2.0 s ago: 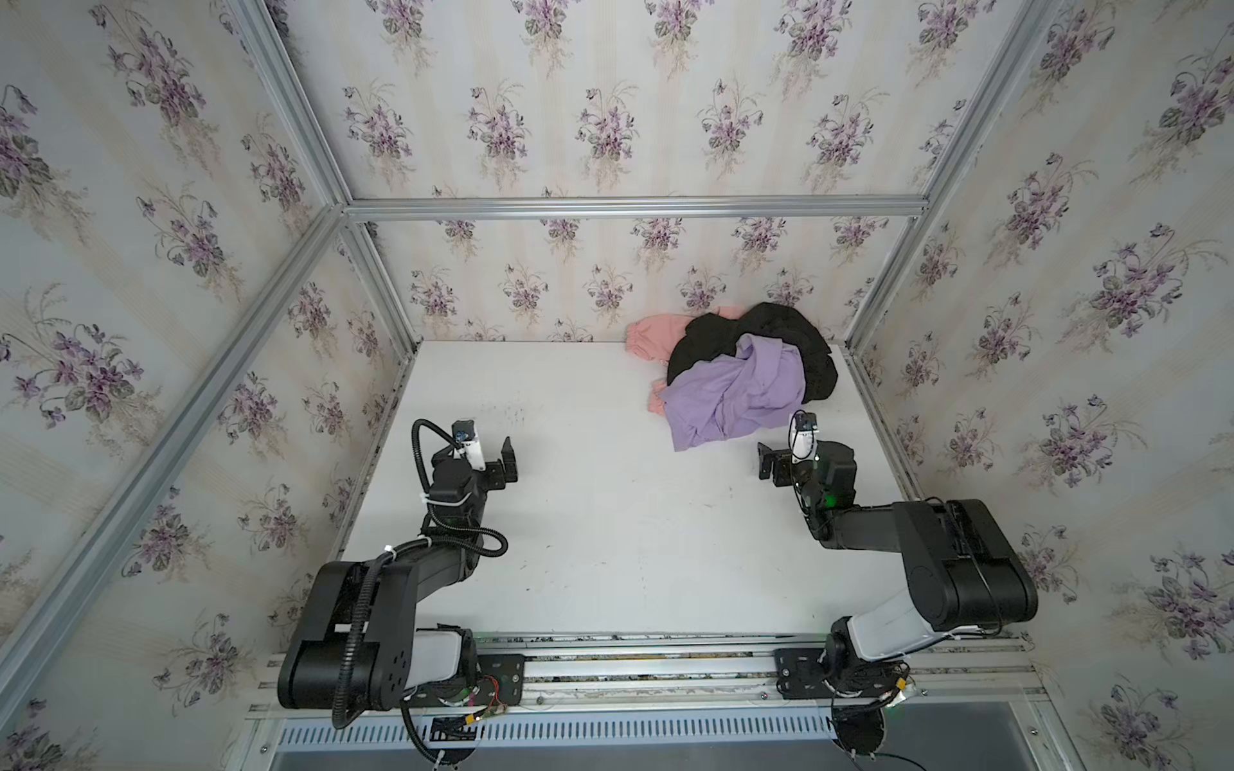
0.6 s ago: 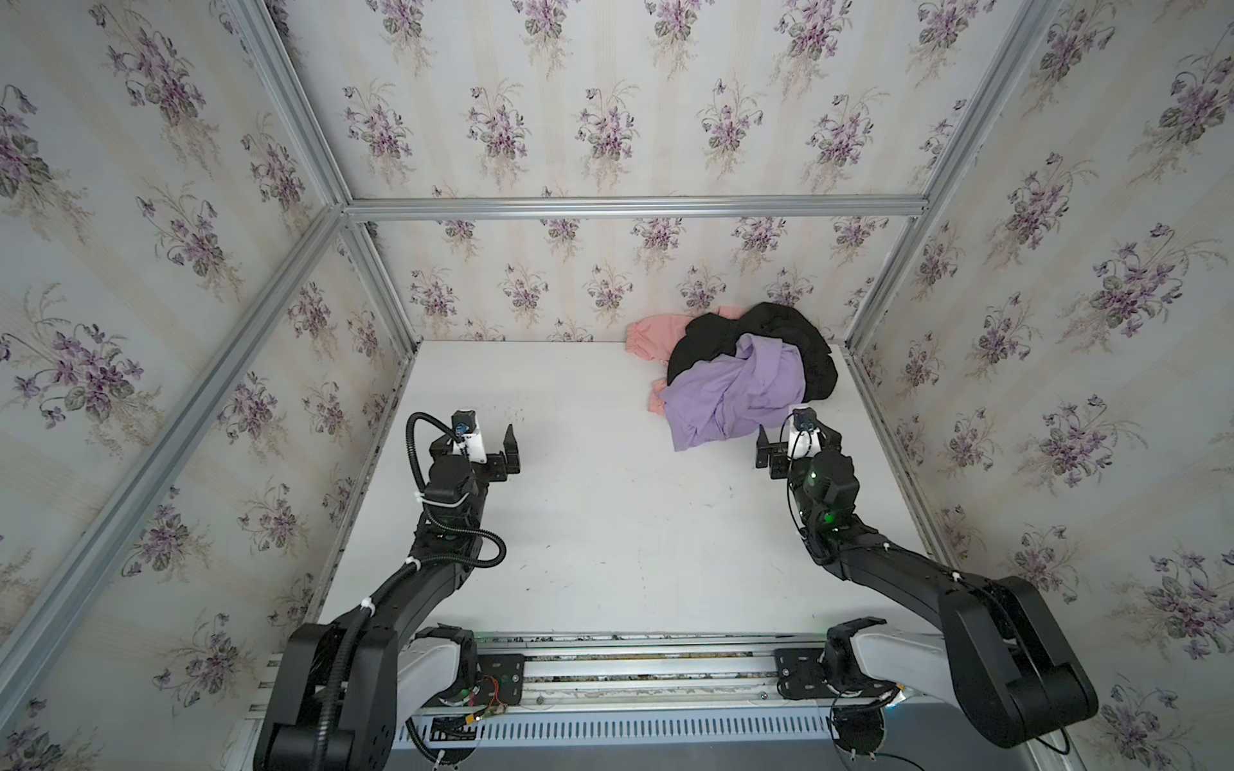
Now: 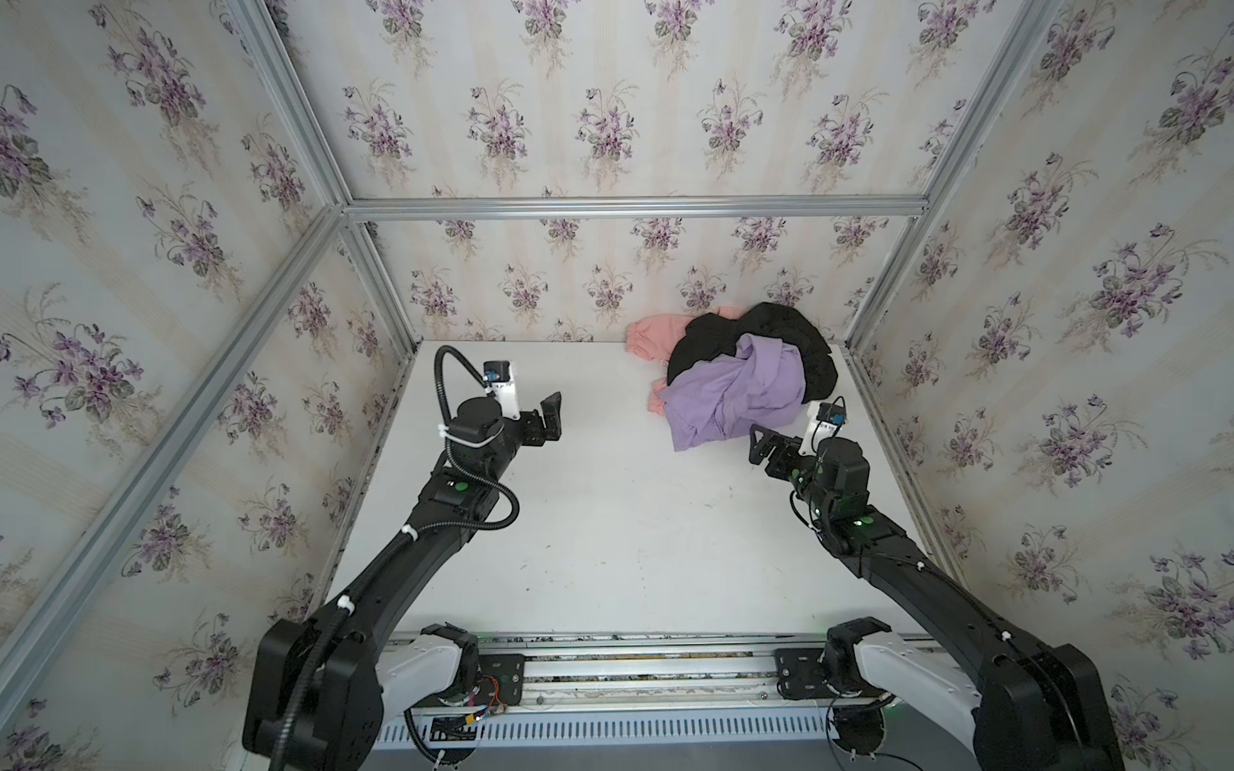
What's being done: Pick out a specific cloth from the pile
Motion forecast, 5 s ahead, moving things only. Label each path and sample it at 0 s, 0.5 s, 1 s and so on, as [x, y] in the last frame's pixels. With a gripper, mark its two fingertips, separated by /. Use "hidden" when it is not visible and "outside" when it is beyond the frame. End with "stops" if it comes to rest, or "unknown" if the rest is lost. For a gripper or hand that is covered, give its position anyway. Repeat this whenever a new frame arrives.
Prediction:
purple cloth: [735, 393] [735, 393] [735, 393] [735, 393] [735, 393] [735, 393] [735, 393] [733, 390] [733, 389] [733, 400] [750, 429]
robot's left gripper: [510, 396]/[558, 397] [609, 358]/[646, 364] [647, 347]/[671, 342] [657, 358]/[674, 347] [669, 367]/[684, 354] [676, 366]/[684, 358] [682, 360]/[682, 360] [694, 335]/[694, 335] [702, 313]/[702, 313] [712, 294]/[712, 294] [715, 274]/[715, 274]
robot's right gripper: [752, 427]/[793, 439] [733, 404]/[769, 417] [713, 385]/[743, 396] [703, 381]/[728, 396] [703, 378]/[726, 394] [710, 376]/[730, 394] [720, 375]/[739, 394] [724, 377]/[743, 396] [728, 377]/[748, 397] [732, 373]/[753, 392] [737, 372]/[759, 390]

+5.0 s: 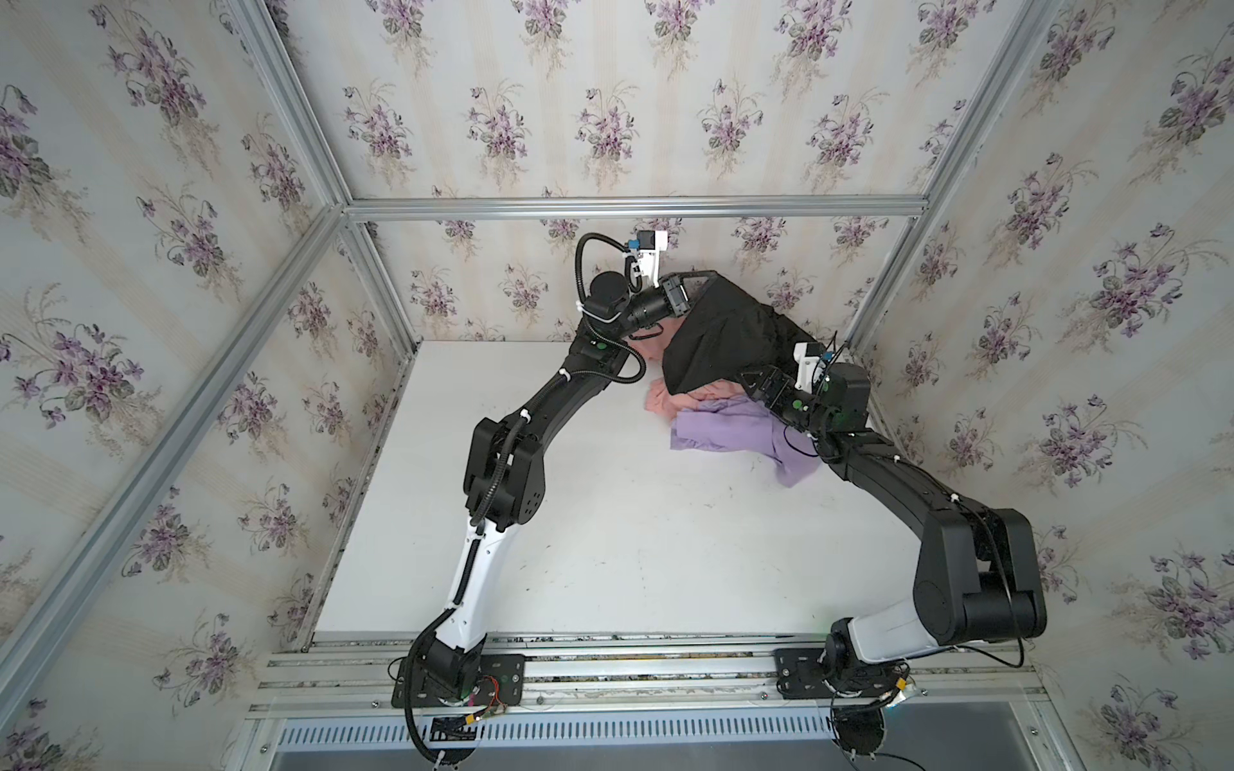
black cloth: [742, 337] [731, 333] [727, 333] [730, 335] [733, 336] [737, 337] [745, 328] [754, 313] [753, 309] [746, 314] [723, 357]
robot's left gripper: [715, 273]/[715, 273] [713, 259]/[713, 259] [716, 256]/[716, 256] [723, 262]/[723, 262] [730, 261]/[730, 261] [730, 261]/[731, 261] [731, 254]/[731, 254] [729, 224]/[729, 224] [723, 205]/[723, 205] [708, 212]/[708, 212] [686, 239]/[687, 239]
robot's right gripper: [737, 372]/[760, 390] [747, 365]/[774, 380] [744, 380]/[784, 354] [739, 380]/[774, 346] [744, 360]/[764, 343] [758, 344]/[761, 342] [772, 319]/[775, 317] [788, 282]/[792, 280] [796, 250]/[801, 247] [780, 255]/[785, 251] [759, 291]/[764, 286]

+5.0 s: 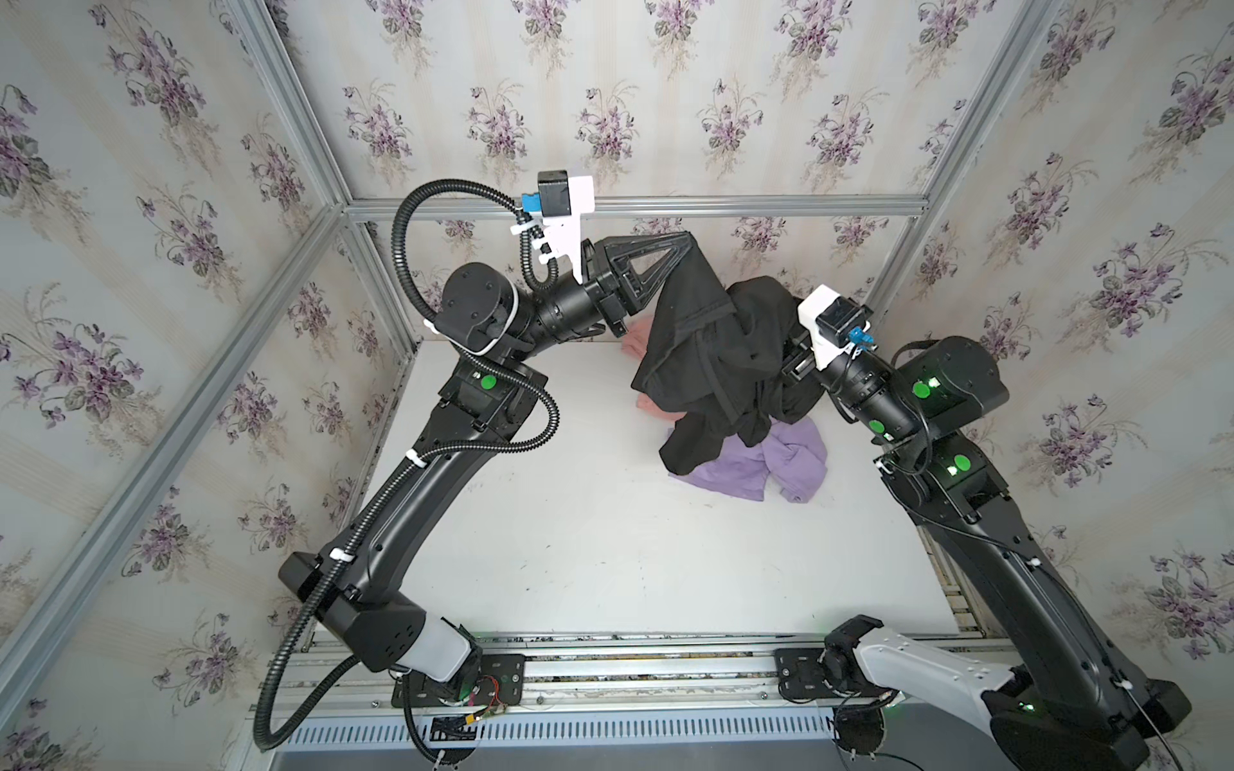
black cloth: [723, 357] [702, 412] [644, 467] [628, 497] [633, 521] [628, 528] [622, 533] [621, 535] [630, 543] [649, 551] [650, 555]
robot's left gripper: [686, 239]/[687, 239] [653, 291]/[653, 291] [630, 361]/[630, 362] [611, 392]/[611, 393] [591, 416]/[591, 417] [563, 417]/[563, 417] [553, 423]/[554, 424] [579, 438]/[579, 438] [636, 455]/[636, 455] [713, 516]/[713, 517] [706, 516]/[730, 559]
robot's right gripper: [759, 291]/[764, 286] [737, 358]/[741, 352] [651, 431]/[654, 426] [636, 461]/[638, 457] [632, 496]/[635, 492] [604, 498]/[605, 493] [614, 520]/[617, 508] [649, 561]/[668, 512] [707, 515]/[746, 483] [753, 485]/[800, 484] [756, 478]/[806, 476]

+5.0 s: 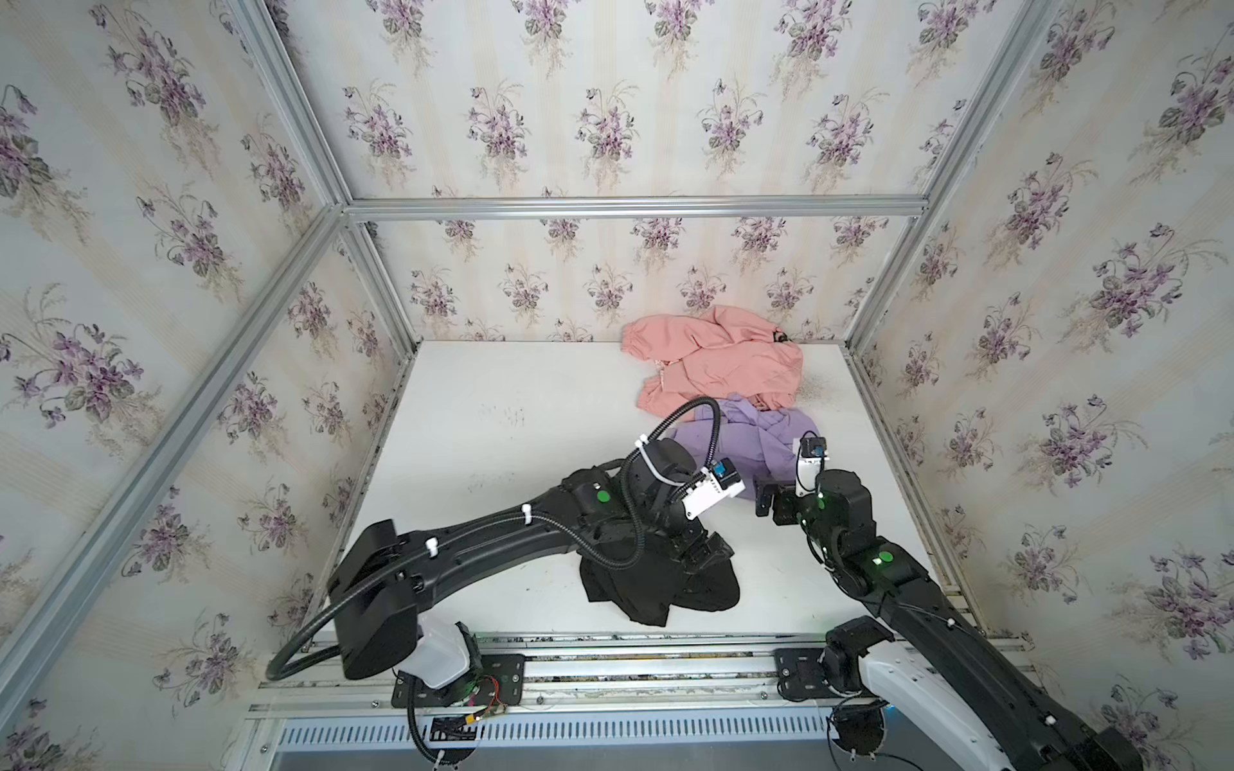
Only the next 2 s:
robot's left gripper: [705, 511]/[729, 554] [549, 466]/[596, 489] [485, 447]/[533, 454] [463, 445]/[511, 446] [467, 444]/[514, 445]
robot's right gripper: [755, 477]/[805, 474] [747, 467]/[795, 452] [767, 453]/[816, 444] [768, 440]/[816, 438] [757, 442]/[803, 436]

